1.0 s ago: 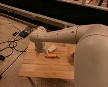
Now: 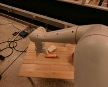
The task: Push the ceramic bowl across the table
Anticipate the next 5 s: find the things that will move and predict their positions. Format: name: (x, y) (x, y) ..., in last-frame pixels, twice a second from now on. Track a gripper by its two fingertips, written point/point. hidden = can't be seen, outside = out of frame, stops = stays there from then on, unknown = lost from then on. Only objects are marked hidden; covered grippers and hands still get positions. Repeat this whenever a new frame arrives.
purple ceramic bowl: (78, 58) (78, 58) (78, 58) (78, 58) (78, 58) (78, 58) (78, 58) (79, 58) (81, 57) (83, 57) (85, 57)
robot's right gripper: (38, 58)/(48, 57) (38, 58)/(48, 57) (38, 58)/(48, 57) (38, 58)/(48, 57) (38, 58)/(48, 57) (44, 55)/(54, 55) (51, 54)/(59, 56) (57, 55)/(66, 57) (63, 56)/(71, 59) (68, 56)/(76, 60) (73, 55)/(81, 60)

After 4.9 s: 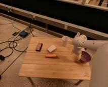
robot's right gripper: (72, 56)/(80, 60) (74, 55)/(82, 59) (73, 54)/(82, 58) (74, 55)/(82, 59) (75, 56)/(84, 60) (77, 57)/(85, 61) (81, 58)/(89, 62) (85, 61)/(94, 65) (87, 62)/(97, 67) (88, 61)/(98, 67) (89, 61)/(98, 67)

